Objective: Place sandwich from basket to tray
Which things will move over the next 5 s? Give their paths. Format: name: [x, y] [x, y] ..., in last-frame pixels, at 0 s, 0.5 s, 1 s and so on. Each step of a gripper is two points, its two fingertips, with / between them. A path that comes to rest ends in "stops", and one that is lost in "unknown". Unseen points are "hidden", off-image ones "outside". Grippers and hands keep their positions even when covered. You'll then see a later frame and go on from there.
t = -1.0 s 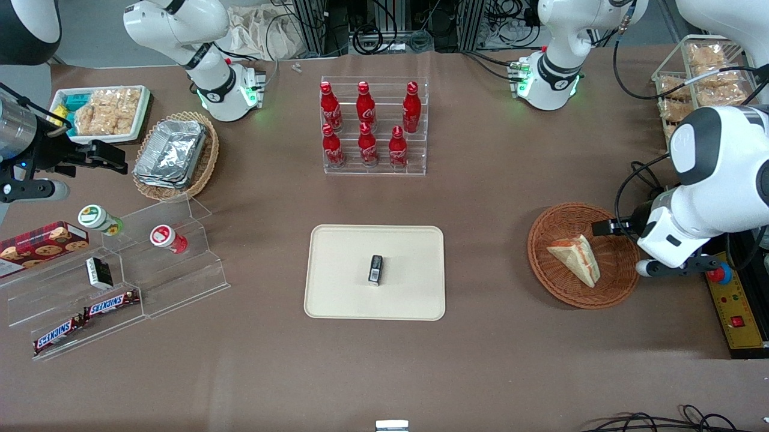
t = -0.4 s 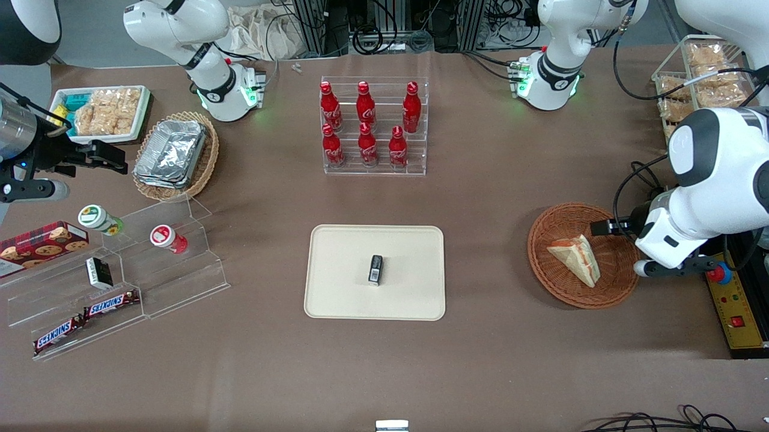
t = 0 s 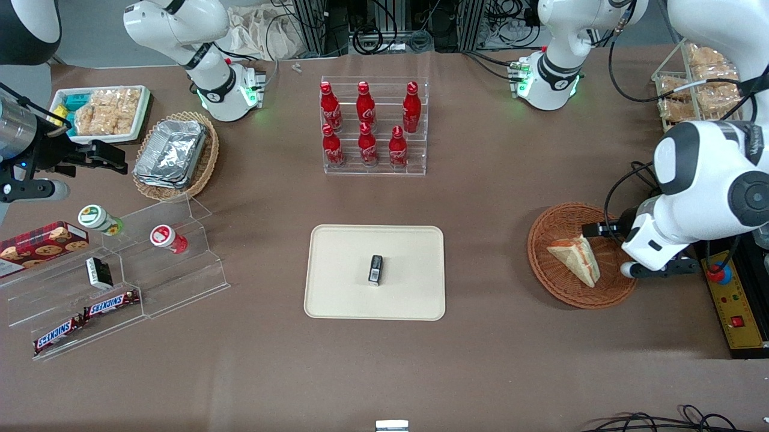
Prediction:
triangular wrapped sandwich: [577, 258] [577, 258] [577, 258] [577, 258] [577, 258] [575, 257] [566, 252] [529, 247] [478, 249] [445, 256] [429, 256]
gripper: [586, 237]/[623, 232] [576, 255]/[609, 244] [573, 259]/[601, 243] [576, 262]/[601, 245] [575, 263]/[598, 246] [574, 264]/[593, 247] [570, 252]/[577, 247] [534, 246]/[539, 244] [470, 239]/[475, 239] [441, 250]/[446, 250] [425, 250]/[431, 251]

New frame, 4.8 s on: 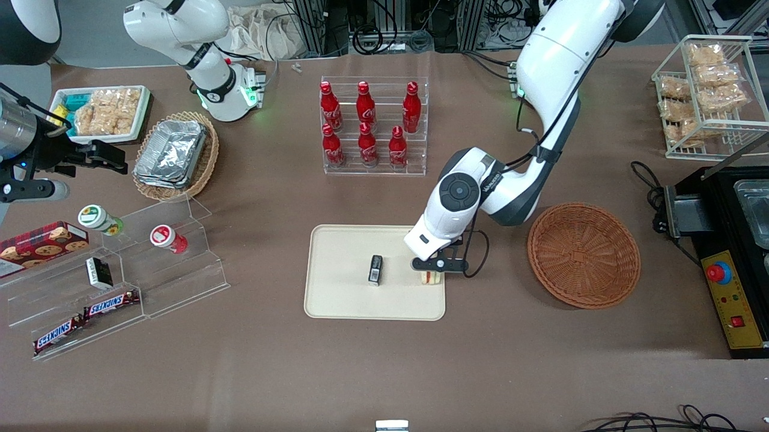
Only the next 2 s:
gripper: [428, 250]/[433, 250] [419, 250]/[437, 250] [420, 244]/[453, 244] [485, 234]/[523, 232] [576, 223]/[617, 224]

